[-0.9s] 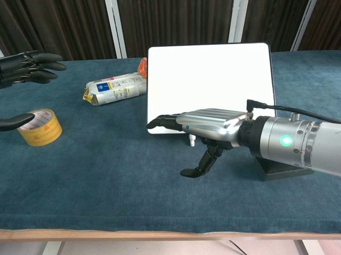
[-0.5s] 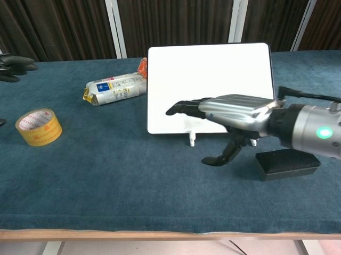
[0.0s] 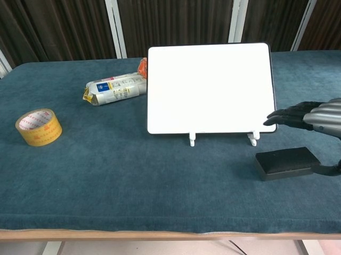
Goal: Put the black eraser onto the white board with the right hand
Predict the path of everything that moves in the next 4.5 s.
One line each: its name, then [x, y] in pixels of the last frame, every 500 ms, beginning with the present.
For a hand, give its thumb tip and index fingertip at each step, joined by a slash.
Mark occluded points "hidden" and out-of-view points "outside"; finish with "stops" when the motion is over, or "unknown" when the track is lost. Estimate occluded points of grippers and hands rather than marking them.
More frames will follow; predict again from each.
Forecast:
black eraser: [287, 164] [287, 164] [284, 163] [281, 159] [273, 137] [248, 88] [229, 66] [225, 72] stops
right robot hand: [312, 168]/[264, 124] [305, 174]/[267, 140] [295, 174]/[267, 148] [288, 170]/[267, 148] [279, 149]/[260, 125] [253, 100]/[238, 78] [234, 77]/[220, 56] [230, 84]/[217, 60] [235, 87]/[215, 45] outside

